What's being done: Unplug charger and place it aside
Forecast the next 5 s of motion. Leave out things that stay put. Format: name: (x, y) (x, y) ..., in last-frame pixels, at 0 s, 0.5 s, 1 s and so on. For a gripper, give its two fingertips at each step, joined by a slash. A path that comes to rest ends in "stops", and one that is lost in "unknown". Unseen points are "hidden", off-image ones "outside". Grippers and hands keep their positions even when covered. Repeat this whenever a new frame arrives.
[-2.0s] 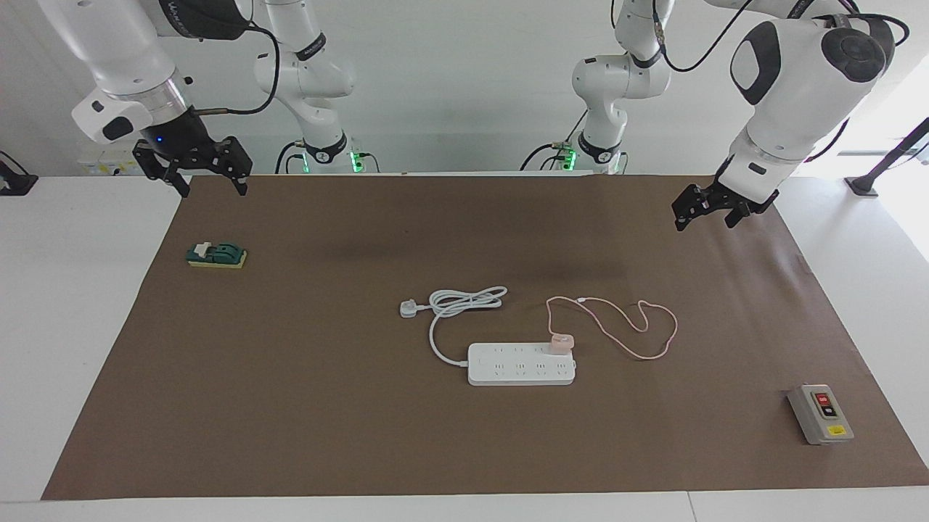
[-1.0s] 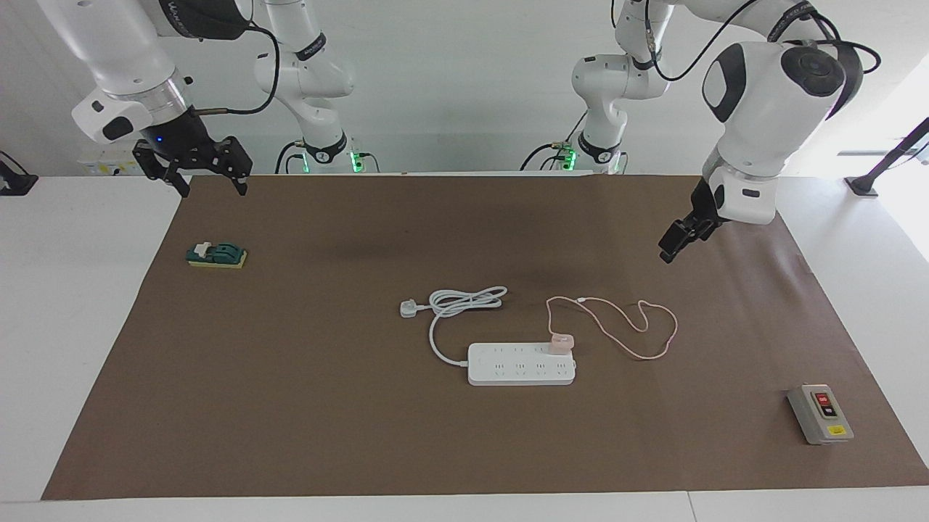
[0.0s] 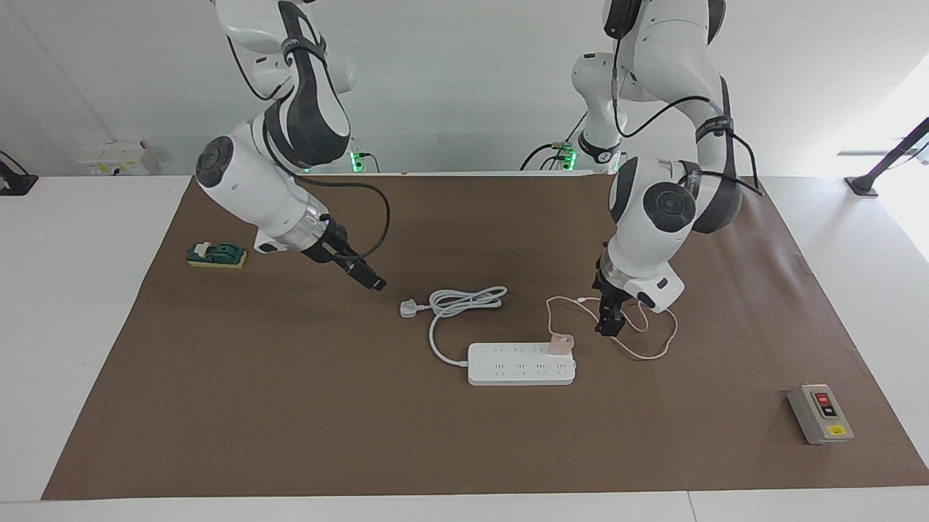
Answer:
robot's left gripper: (604, 326)/(601, 287) (578, 343)/(572, 305) (566, 353)/(559, 315) (562, 358)/(555, 320) (561, 359)/(555, 321) (562, 359)/(555, 321) (562, 359)/(555, 321) (562, 359)/(556, 321) (562, 359)/(556, 321) (562, 359)/(556, 322) (562, 355)/(558, 333)
robot's right gripper: (359, 263)/(380, 286) (436, 310)/(442, 348) (476, 353)/(478, 395) (486, 350)/(489, 391) (488, 347)/(492, 389) (496, 347)/(501, 387) (491, 345)/(496, 386) (482, 345)/(487, 386) (480, 342)/(487, 382) (487, 346)/(495, 385) (487, 346)/(495, 385)

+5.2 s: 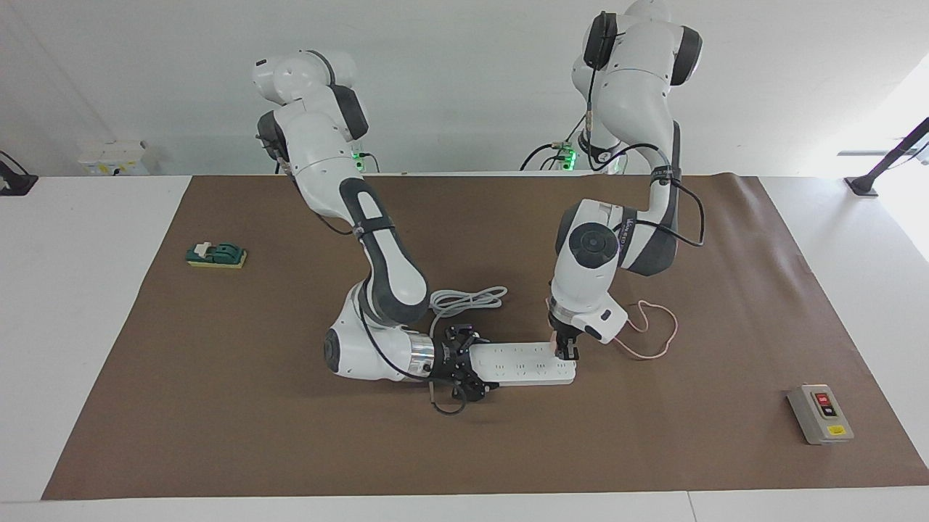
pink charger with cable: (563, 341) (566, 338) (613, 297) (639, 282) (677, 273) (679, 297) (688, 300) stops
robot's left gripper: (562, 354)/(560, 341) (570, 347)/(567, 333) (610, 308)/(614, 295) (644, 286)/(655, 279) (672, 275)/(684, 271) (685, 288)/(709, 278) (717, 287)/(750, 273) (744, 259)/(779, 246) (740, 251)/(781, 239) (725, 239)/(765, 226) (728, 206)/(769, 195)
robot's right gripper: (487, 346)/(495, 385) (487, 346)/(495, 385) (490, 346)/(498, 385) (494, 344)/(501, 384) (449, 331)/(454, 373) (360, 300)/(381, 332) (261, 290)/(300, 302) (171, 265)/(222, 263) (151, 191)/(205, 191) (164, 187)/(218, 187) (163, 187)/(217, 187)

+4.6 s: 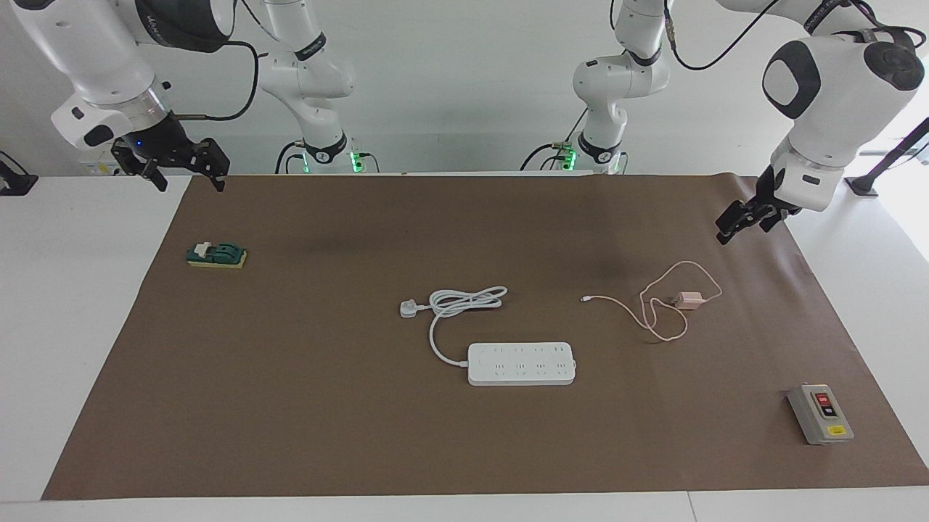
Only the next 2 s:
robot's left gripper: (725, 232)/(765, 220) (725, 206)/(766, 194) (707, 203)/(752, 194) (703, 203)/(748, 198) (700, 204)/(747, 201)

